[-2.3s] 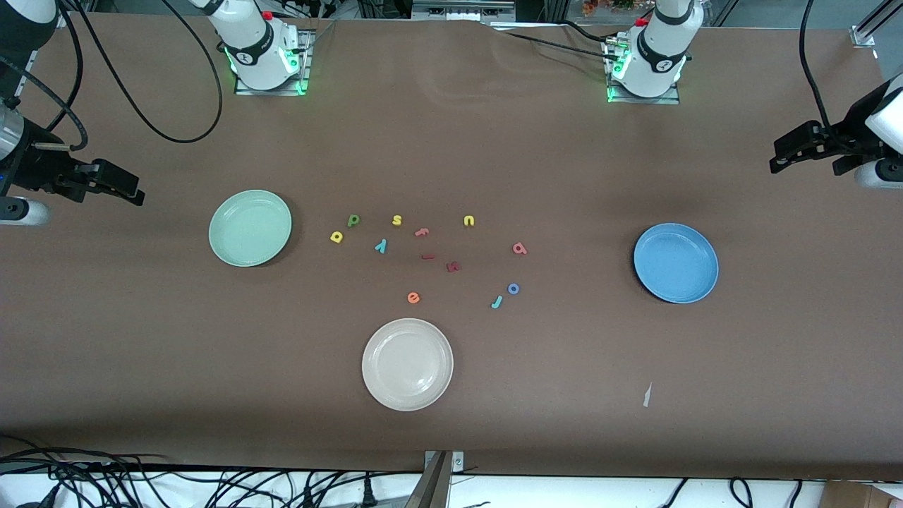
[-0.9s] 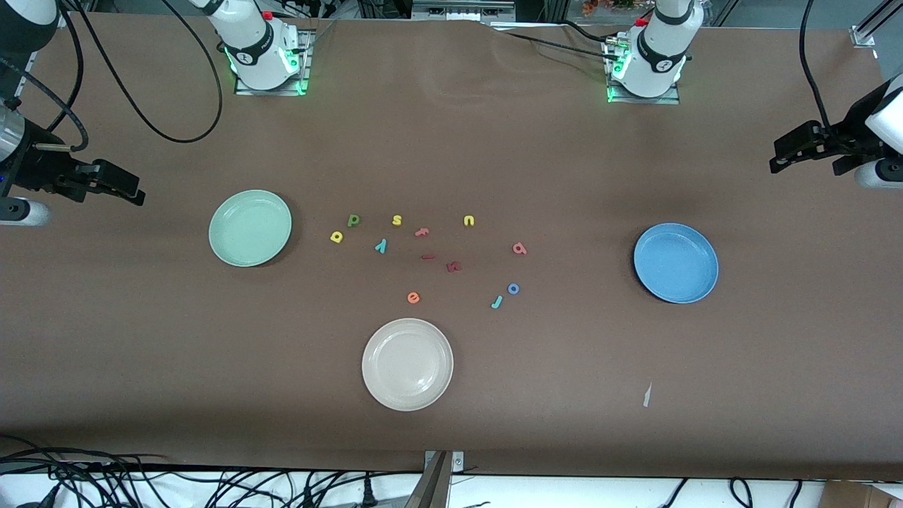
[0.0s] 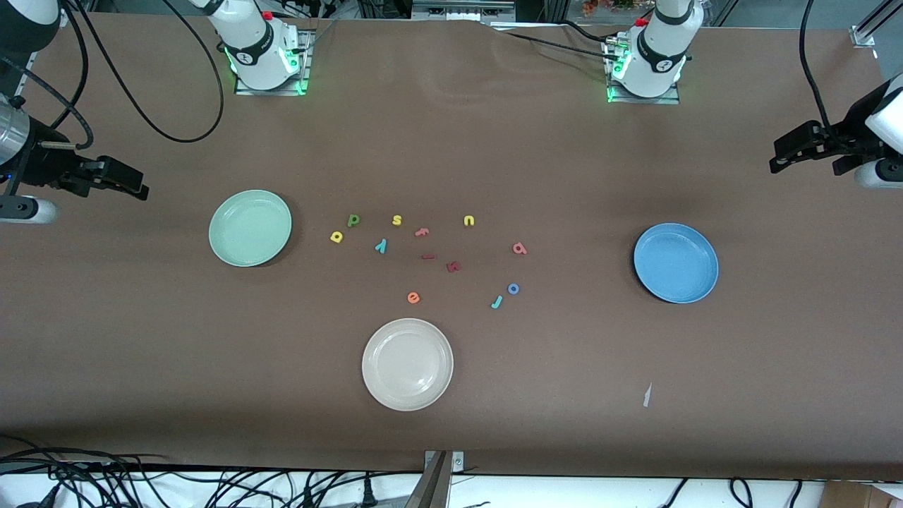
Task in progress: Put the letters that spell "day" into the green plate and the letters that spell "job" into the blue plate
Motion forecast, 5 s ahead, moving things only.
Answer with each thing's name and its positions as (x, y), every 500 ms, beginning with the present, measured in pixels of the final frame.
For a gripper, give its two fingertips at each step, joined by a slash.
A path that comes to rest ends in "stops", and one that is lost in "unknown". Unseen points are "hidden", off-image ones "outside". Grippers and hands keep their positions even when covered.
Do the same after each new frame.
robot's left gripper: (776, 165)/(835, 166) (776, 164)/(835, 166) (771, 165)/(830, 166) (771, 165)/(830, 166) (771, 165)/(830, 166) (770, 164)/(829, 165) (770, 164)/(829, 165) (768, 164)/(827, 165) (766, 163)/(825, 165) (727, 170)/(780, 178) (659, 203)/(709, 215)
robot's right gripper: (90, 192)/(144, 195) (93, 191)/(147, 194) (98, 191)/(152, 193) (100, 190)/(154, 192) (141, 198)/(192, 199) (240, 209)/(282, 220) (305, 209)/(339, 225) (321, 221)/(350, 239) (325, 225)/(353, 242) (329, 237)/(341, 245) (318, 241)/(327, 246)

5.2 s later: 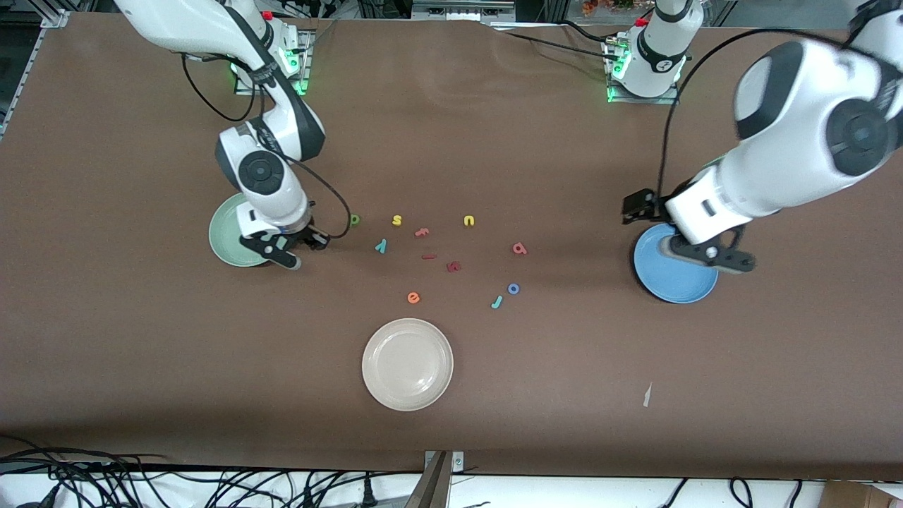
robot's left gripper: (630, 217)/(678, 229) (578, 241)/(619, 254) (548, 254)/(587, 269) (525, 260)/(561, 275) (514, 253)/(547, 268) (511, 248)/(543, 263) (506, 240)/(537, 255) (509, 240)/(537, 254) (508, 243)/(530, 254) stops
robot's right gripper: (303, 242)/(312, 247) (253, 241)/(264, 244) (246, 234)/(271, 241) (296, 219)/(326, 237) (332, 205)/(359, 225) (345, 213)/(362, 225) (351, 221)/(359, 227) (303, 228)/(313, 233) (236, 223)/(247, 226) (229, 218)/(253, 223) (252, 220)/(288, 230)

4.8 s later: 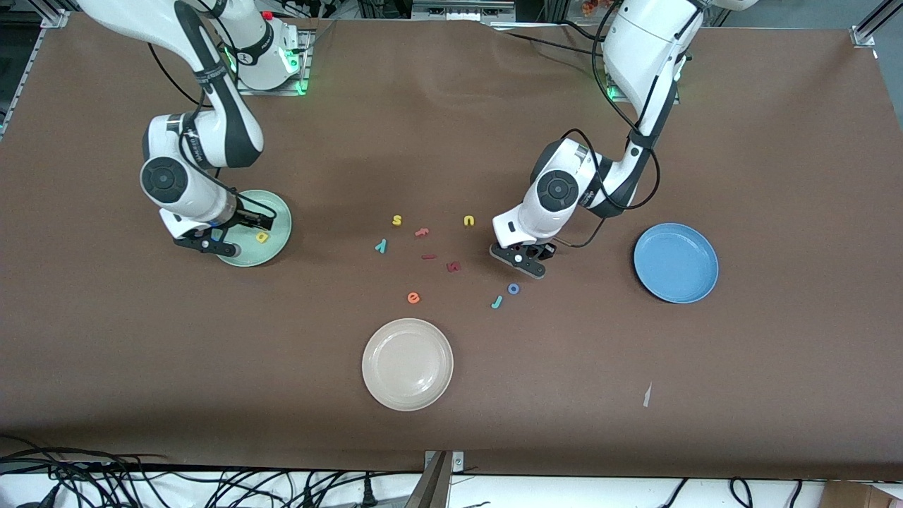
teal letter y: (381, 246) (381, 246) (381, 246) hidden hidden hidden hidden hidden hidden hidden (255, 229)
robot's left gripper: (513, 246)/(527, 253) (529, 256)/(543, 263) (617, 258)/(633, 263) (650, 246)/(666, 252) (643, 244)/(667, 254) (560, 251)/(582, 263) (515, 269)/(535, 281) (507, 278)/(526, 291) stops
robot's right gripper: (227, 218)/(263, 226) (300, 226)/(335, 237) (358, 236)/(391, 249) (366, 244)/(396, 255) (378, 251)/(387, 255) (337, 258)/(347, 261) (273, 258)/(283, 260) (246, 239)/(256, 241) (248, 231)/(260, 232) (227, 227)/(265, 232) (184, 219)/(231, 221)

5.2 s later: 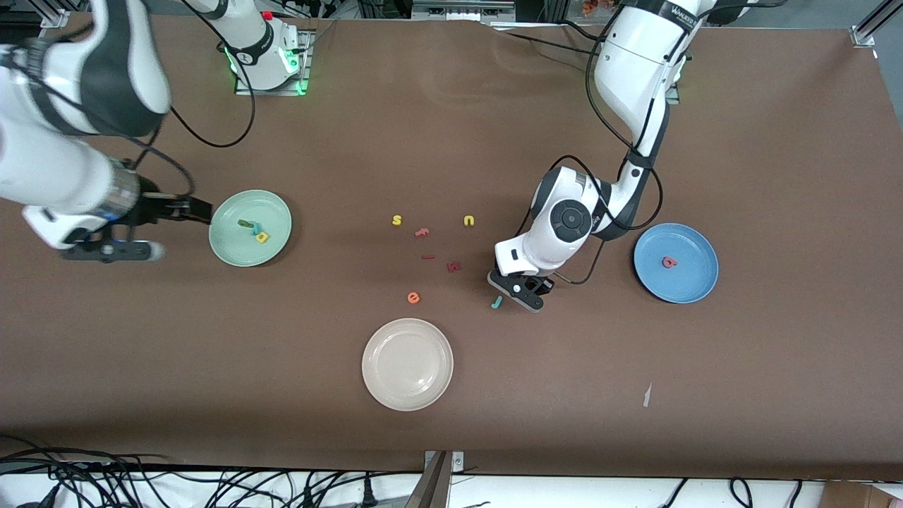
robot's left gripper: (504, 277)/(523, 289) (504, 279)/(521, 290) (504, 279)/(521, 291) (507, 282)/(519, 290) (508, 285)/(517, 291) (539, 297)/(549, 303) (632, 264)/(642, 268) (664, 244)/(681, 250) (629, 251)/(649, 260) (535, 271)/(553, 281) (502, 296)/(519, 306)
robot's right gripper: (158, 218)/(207, 219) (84, 196)/(138, 197) (84, 193)/(138, 194) (79, 179)/(131, 178) (71, 169)/(127, 167) stops

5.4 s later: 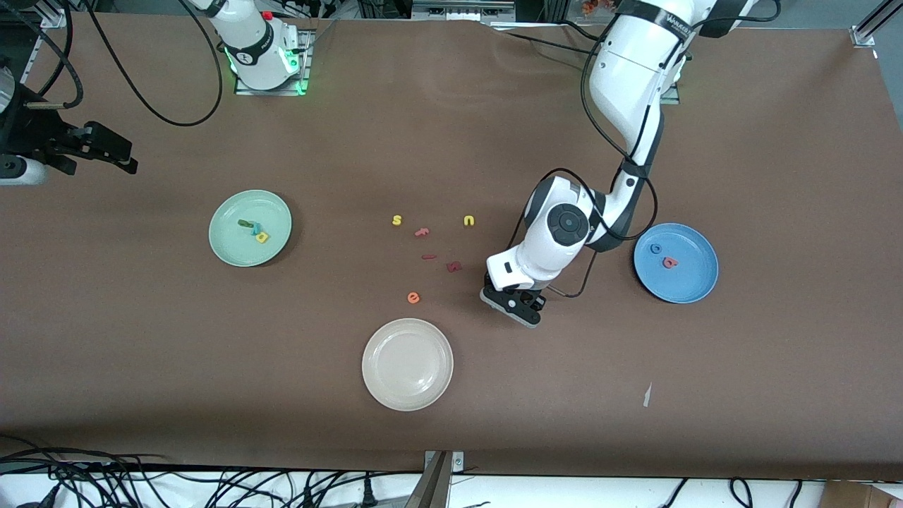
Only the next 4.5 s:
teal letter j: hidden hidden hidden hidden (646, 294) (655, 275) (651, 266) stops
robot's left gripper: (494, 299)/(511, 310) (486, 295)/(504, 305) (491, 299)/(502, 305) (501, 306)/(505, 308) (614, 304)/(618, 306) (674, 262)/(680, 264) (671, 253)/(694, 264) (696, 228)/(736, 246) (760, 170)/(812, 193) (752, 148)/(813, 163)

